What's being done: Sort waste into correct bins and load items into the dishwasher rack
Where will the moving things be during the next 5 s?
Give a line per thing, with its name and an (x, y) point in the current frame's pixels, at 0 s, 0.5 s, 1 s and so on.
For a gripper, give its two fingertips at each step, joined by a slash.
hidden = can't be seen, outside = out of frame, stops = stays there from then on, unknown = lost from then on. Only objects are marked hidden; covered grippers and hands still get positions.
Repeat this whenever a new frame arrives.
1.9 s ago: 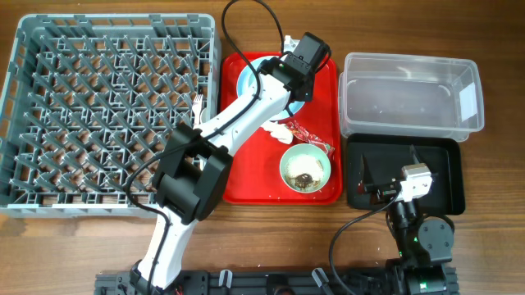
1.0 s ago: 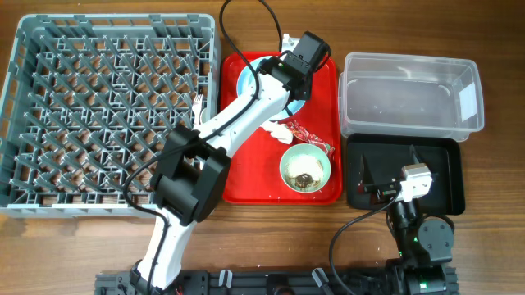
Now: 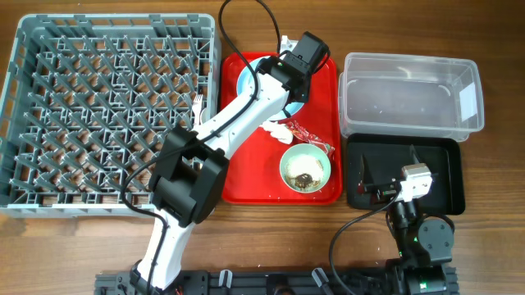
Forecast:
yellow cup: hidden hidden (217, 62) (214, 63) (209, 68) (203, 78) (192, 94) hidden hidden hidden hidden
robot's left gripper: (286, 85)/(286, 85) (268, 60)/(268, 60) (213, 51)/(214, 51) (210, 48)/(210, 48) (194, 57)/(194, 57) (194, 64)/(194, 63) (198, 73)/(198, 73) (180, 61)/(180, 61) (199, 83)/(199, 83) (198, 103)/(198, 103) (201, 99)/(201, 99)

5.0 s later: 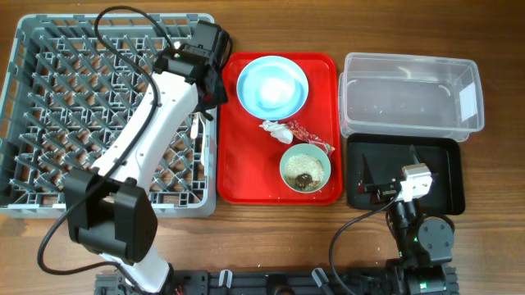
light blue bowl: (272, 87) (272, 87) (272, 87) (272, 87) (272, 87) (272, 87) (272, 87) hidden hidden (188, 127) (198, 138)
robot's left gripper: (201, 99)/(201, 99) (193, 101)/(194, 101) (167, 87)/(167, 87) (216, 62)/(226, 58) (286, 76)/(296, 75) (290, 83)/(298, 83) (292, 89)/(298, 88) (288, 92)/(290, 92) (284, 64)/(284, 64) (192, 123)/(192, 123) (192, 124)/(192, 124)

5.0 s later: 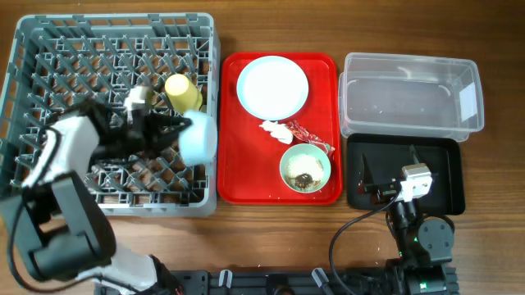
light blue bowl: (198, 138) (187, 145) (185, 152) (184, 152) (184, 153) (182, 155) (180, 155) (180, 154) (177, 153) stops
robot's left gripper: (192, 124)/(192, 124) (179, 134)/(179, 132) (162, 124)/(163, 117) (178, 143)/(180, 142) (205, 150)/(205, 150) (192, 149)/(192, 149) (144, 148)/(145, 148) (179, 148)/(179, 148) (159, 148)/(159, 148) (161, 142)/(161, 142) (167, 145)/(167, 145)

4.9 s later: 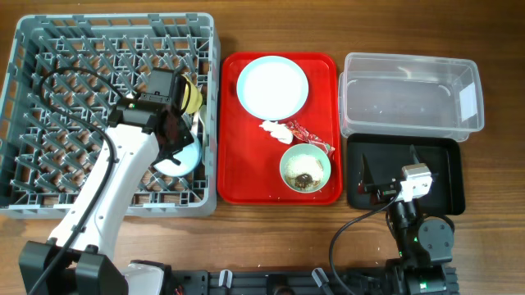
light blue plate: (272, 88) (272, 88) (272, 88) (272, 88) (273, 90) (273, 94) (274, 99) stops
robot's left gripper: (167, 146)/(167, 146) (166, 143)/(166, 143) (170, 114)/(170, 114) (243, 86)/(248, 85) (274, 116)/(274, 116) (282, 122)/(282, 122) (256, 94)/(264, 93) (242, 100)/(251, 100) (237, 97)/(244, 96) (236, 92)/(244, 91) (229, 87)/(237, 87)

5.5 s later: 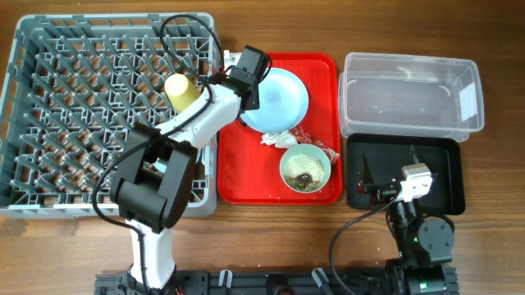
light blue plate: (274, 100) (277, 100) (288, 101) (287, 98) (286, 93) hidden hidden hidden hidden hidden (144, 75)
robot's left gripper: (231, 95)/(238, 95) (238, 103)/(242, 103) (249, 100)/(257, 100) (251, 96)/(257, 96) (230, 54)/(230, 54) outside (83, 18)/(83, 18) (119, 22)/(120, 23) (140, 36)/(143, 36) (126, 27)/(164, 27) (79, 24)/outside

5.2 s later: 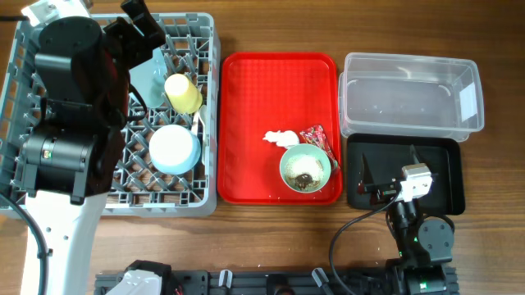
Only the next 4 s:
robot's right gripper: (364, 154)/(409, 146) (363, 154)/(406, 147) (372, 149)/(411, 143) (334, 147)/(338, 148) (278, 189)/(283, 188) (276, 180)/(285, 178) (274, 173)/(285, 171) (278, 174)/(285, 172) (279, 173)/(283, 172)

